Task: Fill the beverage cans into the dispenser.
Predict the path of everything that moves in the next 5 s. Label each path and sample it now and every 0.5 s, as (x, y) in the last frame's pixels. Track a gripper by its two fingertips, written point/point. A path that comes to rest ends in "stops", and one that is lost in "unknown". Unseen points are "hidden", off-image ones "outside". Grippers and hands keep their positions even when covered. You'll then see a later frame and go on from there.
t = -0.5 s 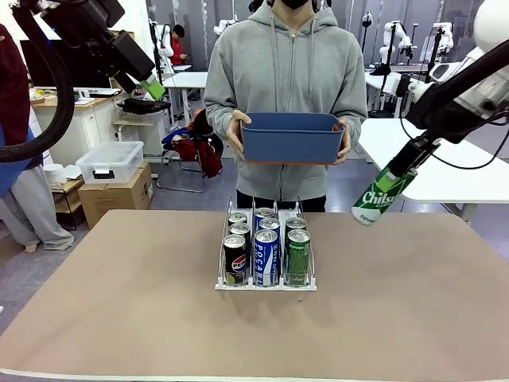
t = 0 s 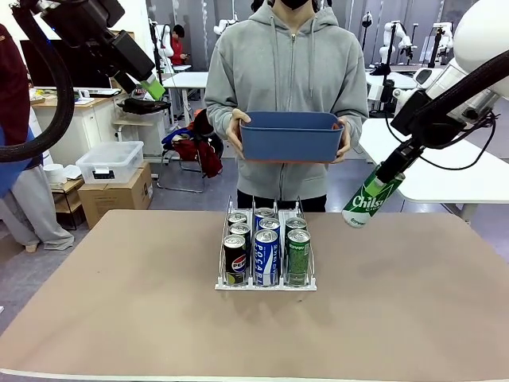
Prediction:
green and white Chilsung cider can: (373, 197) (362, 212) (351, 226) (341, 234) (331, 241) (320, 247) (317, 248) (312, 252) (307, 252) (304, 246) (302, 248)
green soda can: (297, 257) (297, 257) (297, 257) (297, 257) (297, 257) (297, 257) (297, 257) (297, 257) (297, 253) (296, 244) (293, 241)
green soda can: (295, 244) (295, 244) (295, 244) (295, 244) (295, 244) (295, 244) (295, 244) (295, 243) (295, 240) (293, 232) (294, 229)
robot's right gripper: (380, 187)/(370, 193) (370, 200)/(358, 205) (360, 215)/(346, 220) (357, 225)/(342, 230) (343, 231)/(327, 237) (329, 236)/(313, 243) (326, 239)/(310, 245) (324, 242)/(307, 249) (319, 242)/(303, 248) (316, 233)/(301, 239) (311, 239)/(297, 247)

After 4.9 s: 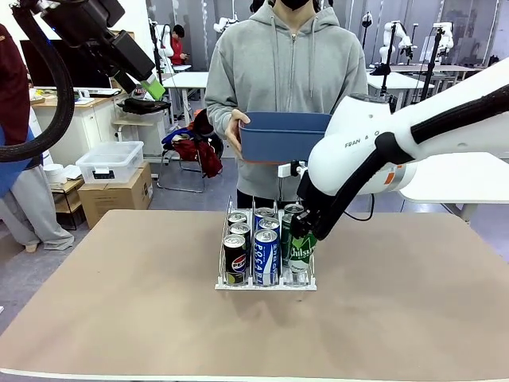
green and white Chilsung cider can: (302, 247) (300, 252) (299, 256) stops
robot's right gripper: (312, 237)/(297, 244) (310, 242)/(296, 250) (312, 241)/(293, 252) (314, 232)/(290, 245) (316, 225)/(291, 236) (316, 229)/(292, 241) (307, 229)/(287, 242) (322, 202)/(309, 216) (358, 152)/(346, 161) (385, 90)/(375, 97) (399, 64)/(390, 68)

